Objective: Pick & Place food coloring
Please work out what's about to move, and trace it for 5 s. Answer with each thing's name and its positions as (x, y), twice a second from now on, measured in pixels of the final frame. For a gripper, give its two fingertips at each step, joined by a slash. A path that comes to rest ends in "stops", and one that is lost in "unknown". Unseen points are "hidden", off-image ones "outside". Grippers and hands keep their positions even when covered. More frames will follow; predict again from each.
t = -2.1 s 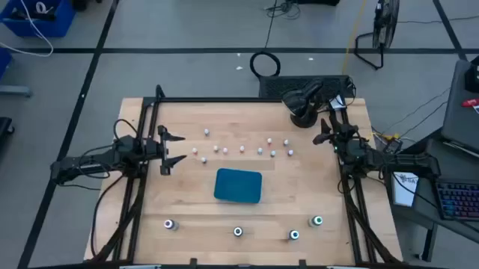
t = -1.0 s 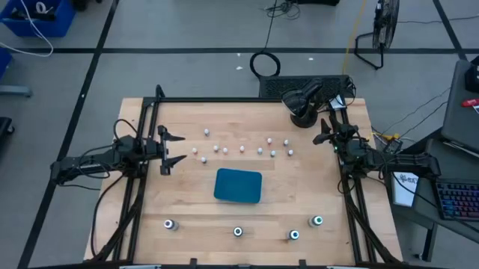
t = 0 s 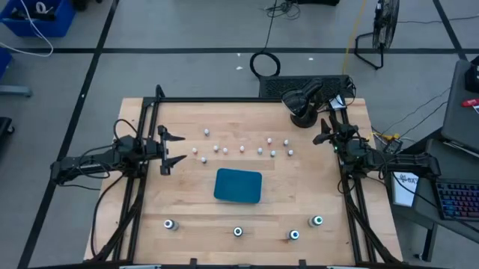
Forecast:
robot's right gripper: (322, 119)/(329, 118) (322, 119)/(329, 118) (322, 119)/(329, 118) (322, 119)/(329, 118) (322, 119)/(329, 118) (327, 117)/(335, 115) (316, 121)/(322, 118) (306, 126)/(311, 122) (287, 146)/(293, 141) (291, 155)/(297, 149) (287, 154)/(292, 150)

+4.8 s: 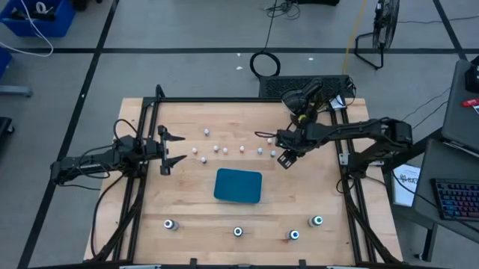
robot's right gripper: (289, 155)/(294, 150) (287, 153)/(292, 149) (286, 154)/(291, 149) (286, 151)/(287, 150) (268, 157)/(269, 155) (245, 173)/(245, 171) (251, 186)/(251, 184) (252, 188)/(252, 183) (250, 188)/(251, 180) (268, 159)/(271, 151) (285, 141)/(291, 135)

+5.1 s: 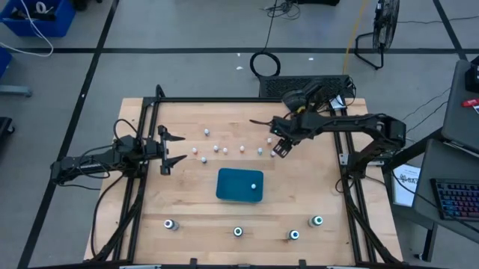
robot's right gripper: (285, 143)/(291, 137) (282, 144)/(288, 139) (282, 144)/(288, 139) (281, 143)/(286, 139) (282, 143)/(284, 141) (272, 146)/(274, 143) (247, 174)/(247, 170) (245, 189)/(245, 186) (244, 191)/(244, 188) (245, 192)/(246, 189) (243, 196)/(245, 189)

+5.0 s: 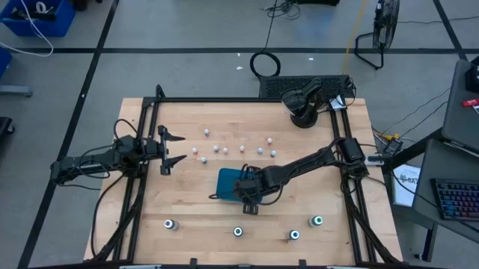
robot's right gripper: (243, 196)/(245, 189) (252, 177)/(254, 169) (270, 155)/(273, 148) (272, 155)/(276, 148) (269, 157)/(273, 151) (270, 157)/(273, 151) (270, 154)/(272, 152) (258, 155)/(259, 152) (243, 171)/(243, 168) (247, 179)/(247, 177) (250, 185)/(250, 183)

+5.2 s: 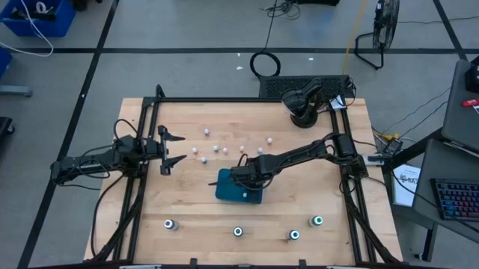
robot's right gripper: (249, 186)/(250, 183) (247, 187)/(248, 178) (257, 156)/(260, 147) (265, 139)/(270, 132) (266, 141)/(270, 135) (265, 144)/(269, 137) (266, 143)/(269, 139) (260, 141)/(261, 139) (247, 171)/(248, 169) (254, 184)/(254, 181) (254, 183)/(254, 181)

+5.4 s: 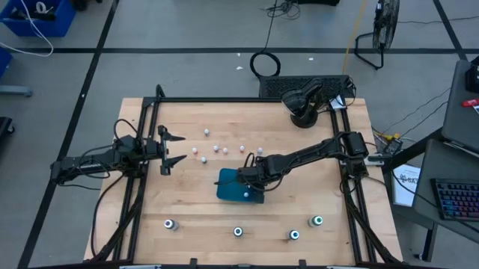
robot's right gripper: (253, 186)/(254, 179) (250, 181)/(252, 173) (256, 153)/(259, 146) (257, 150)/(260, 143) (257, 155)/(259, 148) (257, 153)/(260, 146) (255, 151)/(257, 146) (256, 152)/(257, 150) (244, 170)/(244, 168) (246, 179)/(247, 176) (248, 183)/(249, 179)

